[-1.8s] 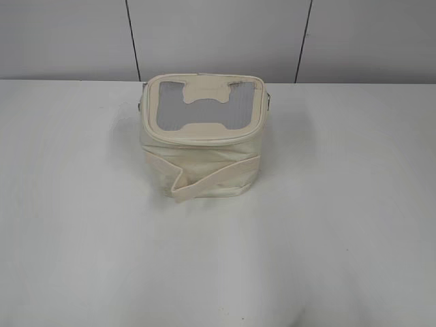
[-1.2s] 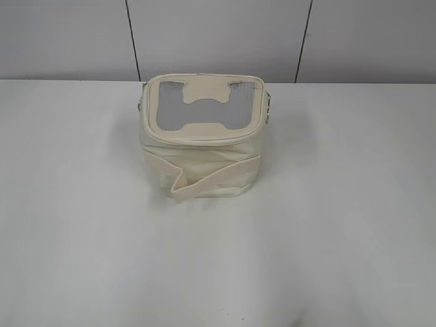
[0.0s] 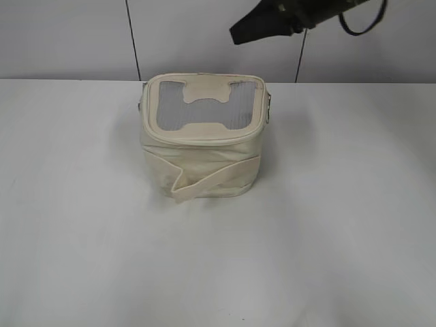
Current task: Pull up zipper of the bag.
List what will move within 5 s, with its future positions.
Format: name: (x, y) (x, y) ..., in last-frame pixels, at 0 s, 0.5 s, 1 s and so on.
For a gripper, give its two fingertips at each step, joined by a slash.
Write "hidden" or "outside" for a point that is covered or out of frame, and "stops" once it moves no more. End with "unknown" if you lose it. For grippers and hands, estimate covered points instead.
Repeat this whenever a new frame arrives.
metal ring zipper pull: (140, 102) (140, 102) (140, 100) (139, 99) (139, 99) (139, 99) (138, 98) (134, 95) (131, 93) (156, 120) (182, 147)
robot's left gripper: outside outside outside (18, 73)/(30, 72) (85, 92)/(99, 105) (115, 101)/(129, 116) (128, 97)/(142, 111) (149, 101)/(149, 102) (123, 101)/(124, 101) (108, 128)/(108, 129) (168, 188)/(168, 189)
robot's right gripper: (231, 35)/(242, 34) (170, 60)/(182, 55) (173, 85)/(183, 80) (177, 85)/(178, 84) stops

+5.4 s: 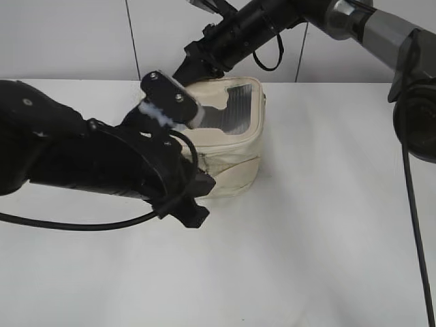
metal ring zipper pull: (202, 169) (205, 169) (206, 169) (206, 169) (210, 168) (213, 166) (214, 166) (215, 165) (208, 164) (198, 164) (194, 168)
metal ring zipper pull: (264, 109) (264, 108) (264, 108) (264, 108) hidden hidden hidden (270, 127) (241, 144) (200, 161) (202, 166)
robot's left gripper: (213, 184)/(216, 188) (135, 116)/(153, 123) (194, 41)/(206, 46) (214, 69)/(224, 77) (213, 89)/(215, 90) (214, 89)/(215, 90) (213, 88)/(214, 90) (214, 88)/(215, 89) (215, 86)/(217, 86) (222, 87)/(225, 87) (204, 68)/(212, 69)
robot's right gripper: (174, 85)/(180, 85) (246, 41)/(257, 46) (295, 93)/(303, 97) (288, 103)/(301, 105) (279, 113)/(294, 113) (256, 129)/(273, 123) (248, 113)/(257, 110) (267, 134)/(267, 134) (264, 160)/(264, 160) (182, 176)/(184, 175) (264, 189)/(289, 185)

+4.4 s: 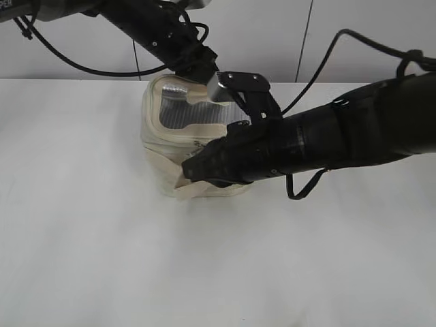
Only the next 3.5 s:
robot's left gripper: (222, 87)/(224, 87) (211, 78)/(219, 79) outside outside stops
robot's right gripper: (181, 173)/(182, 172) (240, 190)/(264, 187) (389, 182)/(420, 171) outside stops

